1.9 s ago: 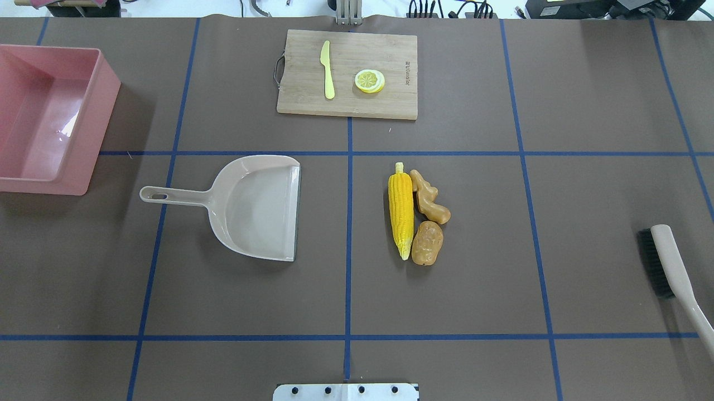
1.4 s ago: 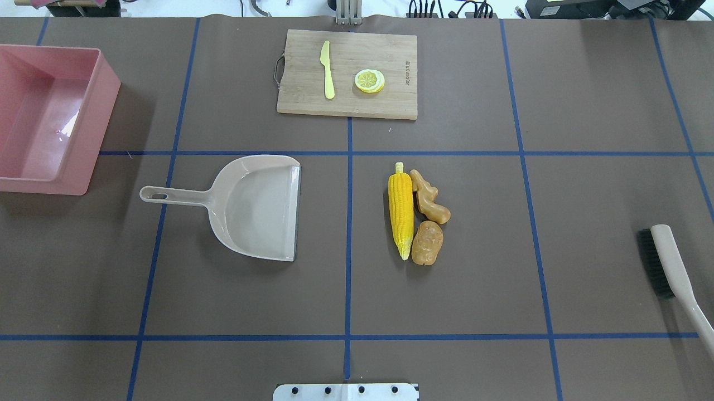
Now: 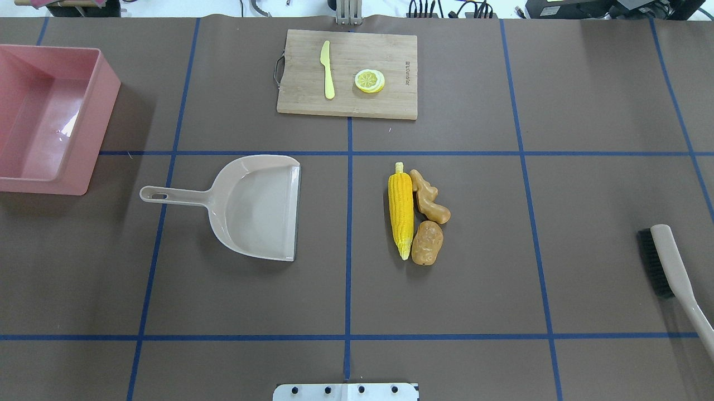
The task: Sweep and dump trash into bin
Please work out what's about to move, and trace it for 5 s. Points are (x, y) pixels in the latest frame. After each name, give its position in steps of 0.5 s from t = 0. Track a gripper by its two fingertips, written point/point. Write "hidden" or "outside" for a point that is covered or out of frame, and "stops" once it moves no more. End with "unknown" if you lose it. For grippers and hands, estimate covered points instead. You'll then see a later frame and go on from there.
beige dustpan: (245, 206) (245, 206) (245, 206) (245, 206) (245, 206) (245, 206) (245, 206) (245, 206) (245, 205) (242, 179) (284, 180)
hand brush with black bristles: (675, 280) (675, 280) (675, 280) (675, 280) (675, 280) (675, 280) (676, 280) (678, 262) (679, 219) (663, 171) (669, 150)
robot's left gripper: outside outside outside (10, 138)/(36, 173) (107, 163)/(119, 205) (159, 163)/(160, 205) (176, 185)/(174, 226) (178, 188)/(175, 227) (180, 202)/(180, 209) (174, 183)/(174, 184) (216, 177)/(216, 178)
robot's right gripper: outside outside (702, 288)/outside (693, 306)/outside (688, 318)/outside (682, 327)/outside (681, 329)/(707, 330) (680, 328)/(694, 328) (680, 274)/(693, 274) (664, 220)/(676, 219) (665, 198)/(678, 198)

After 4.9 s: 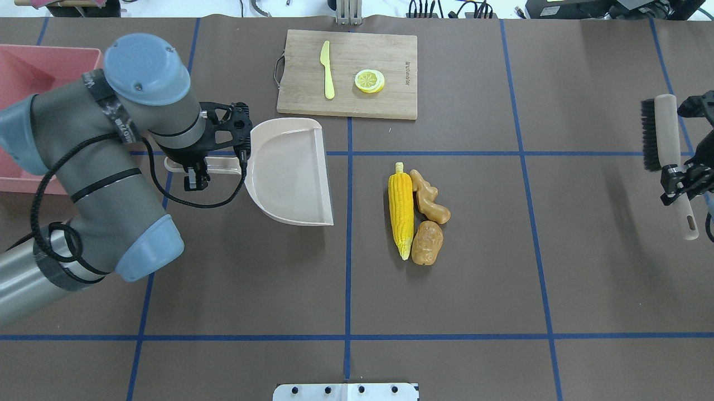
beige dustpan: (277, 172) (310, 211) (307, 202) (319, 206) (331, 211) (339, 214) stops
hand brush with black bristles: (668, 153) (669, 140) (643, 143) (602, 174) (560, 204) (522, 226) (492, 233) (472, 239) (466, 243) (447, 242) (417, 241)
yellow corn cob: (400, 211) (400, 211) (400, 211) (400, 211) (400, 211) (400, 211) (400, 211) (400, 211) (400, 211) (390, 209) (369, 205)
ginger root: (430, 198) (430, 198) (430, 198) (430, 198) (430, 198) (429, 198) (428, 198) (426, 198) (425, 197) (415, 194) (397, 190)
brown potato: (427, 243) (427, 243) (427, 243) (427, 243) (427, 243) (427, 243) (427, 243) (427, 243) (426, 244) (414, 244) (384, 242)
robot's left gripper: (207, 174)/(207, 174) (245, 212)/(245, 212) (232, 196)/(232, 197) (258, 215)/(258, 216) (271, 215)/(271, 216) stops
robot's right gripper: (663, 202)/(676, 201) (663, 187)/(675, 188) (629, 203)/(639, 204) (579, 243)/(589, 245) (547, 265)/(556, 265) (523, 276)/(531, 276) (476, 286)/(484, 285) (486, 280)/(494, 280) (478, 288)/(485, 288) (452, 286)/(460, 286) (424, 281)/(433, 281)

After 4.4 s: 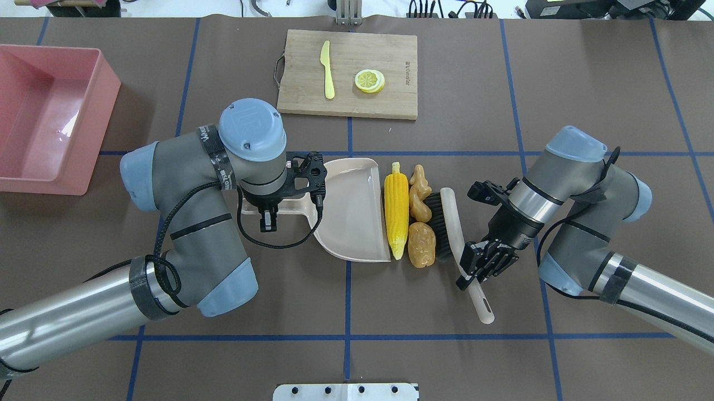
hand brush with black bristles: (455, 243) (425, 241) (394, 240) (378, 239) (372, 239) (397, 219) (439, 200) (456, 201) (447, 211) (422, 213) (396, 216)
yellow corn cob: (396, 211) (374, 206) (352, 202) (343, 197) (345, 190) (346, 186) (346, 185) (345, 184) stops
ginger root: (419, 195) (402, 191) (384, 188) (380, 186) (388, 187) (396, 190) (400, 193) (400, 193) (400, 193) (391, 193) (376, 192)
brown potato: (422, 245) (392, 243) (362, 241) (344, 238) (336, 235) (334, 235) stops
robot's right gripper: (460, 288)/(468, 289) (434, 281)/(442, 281) (398, 284)/(407, 284) (364, 293)/(374, 293) (361, 294)/(371, 294) (382, 272)/(393, 274) (444, 244)/(453, 245) (466, 249)/(472, 249) (456, 259)/(463, 259) (427, 259)/(435, 259) (397, 262)/(405, 262)

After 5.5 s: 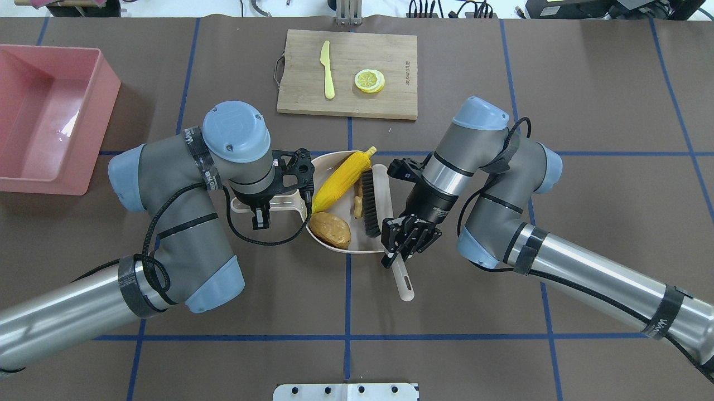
beige dustpan: (336, 204) (336, 203) (337, 200) (342, 189) (344, 159) (291, 107) (206, 92) (114, 87) (23, 81) hidden hidden
hand brush with black bristles: (384, 218) (378, 222) (406, 195) (472, 127) (537, 76) (569, 75) (596, 79) (622, 82) (648, 86) (663, 124) (675, 169)
yellow corn cob: (341, 180) (341, 180) (342, 179) (348, 167) (348, 138) (290, 85) hidden hidden hidden hidden hidden
ginger root: (364, 194) (359, 194) (363, 191) (370, 178) (374, 145) (319, 89) (227, 69) (127, 58) (27, 47) hidden hidden
brown potato: (330, 229) (330, 229) (332, 227) (340, 216) (346, 189) (302, 138) (214, 117) (118, 104) (22, 91) hidden hidden
robot's left gripper: (265, 210)/(265, 211) (266, 209)/(266, 210) (268, 207)/(268, 207) (274, 202)/(274, 202) (280, 184)/(280, 185) (235, 153)/(235, 153) (132, 121)/(132, 122) (18, 118)/(18, 119) outside outside outside
robot's right gripper: (378, 269)/(388, 269) (375, 272)/(385, 273) (394, 252)/(405, 254) (454, 176)/(463, 181) (513, 118)/(522, 125) (547, 121)/(555, 125) (577, 139)/(585, 139) (604, 140)/(611, 138) (641, 137)/(649, 133) (688, 167)/(700, 163) (712, 233)/outside

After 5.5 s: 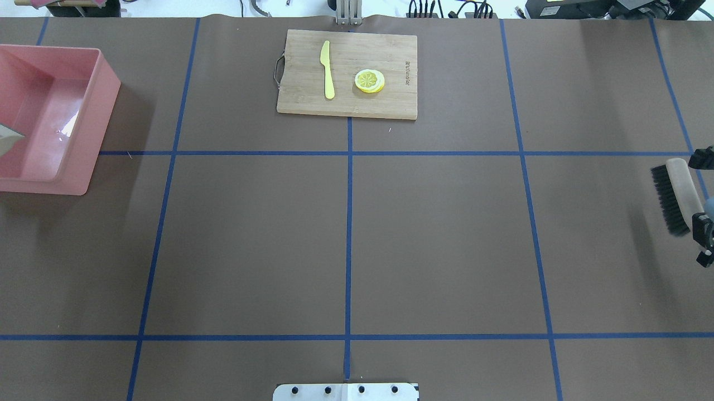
beige dustpan: hidden hidden hidden hidden hidden hidden hidden hidden (80, 41) (195, 126) (238, 177)
hand brush with black bristles: (686, 212) (673, 243) (685, 258) (682, 265) (679, 271) (671, 267) (672, 255) (676, 242) (678, 238) (675, 242) (676, 244)
ginger root: hidden hidden (2, 117) (29, 105) (55, 93) stops
robot's left gripper: outside outside outside outside outside outside outside outside (20, 101)/(20, 101) (129, 163)/(129, 163) (169, 191)/(169, 192)
robot's right gripper: (701, 268)/outside (694, 293)/(707, 292) (710, 312)/outside (709, 320)/outside (704, 325)/outside (698, 321)/(711, 320) (690, 302)/(702, 301) (694, 291)/(707, 290) (692, 285)/(705, 285) (686, 281)/(707, 281) (683, 274)/outside

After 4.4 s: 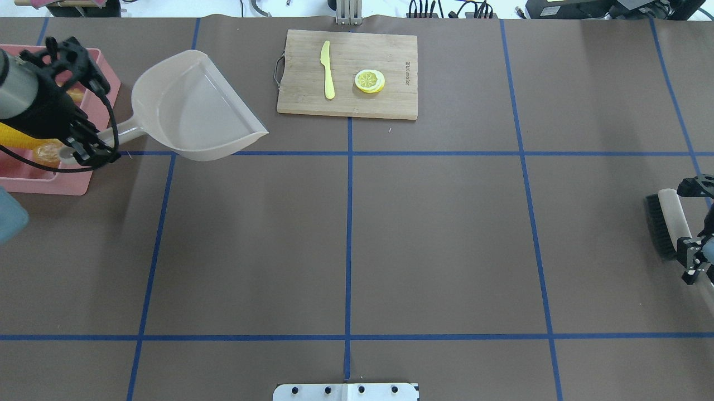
beige dustpan: (182, 113) (233, 166) (242, 207) (245, 240) (243, 254) (241, 260) stops
robot's left gripper: (110, 150)/(111, 151) (162, 184)/(162, 185) (176, 220)/(176, 221) (177, 249)/(177, 250) (175, 262)/(174, 263) (171, 255)/(170, 279) (164, 236)/(166, 283) (118, 187)/(146, 224) (13, 150)/(54, 171) outside outside
robot's right gripper: (688, 282)/(705, 281) (685, 279)/(711, 278) (695, 242)/outside outside outside outside outside outside outside stops

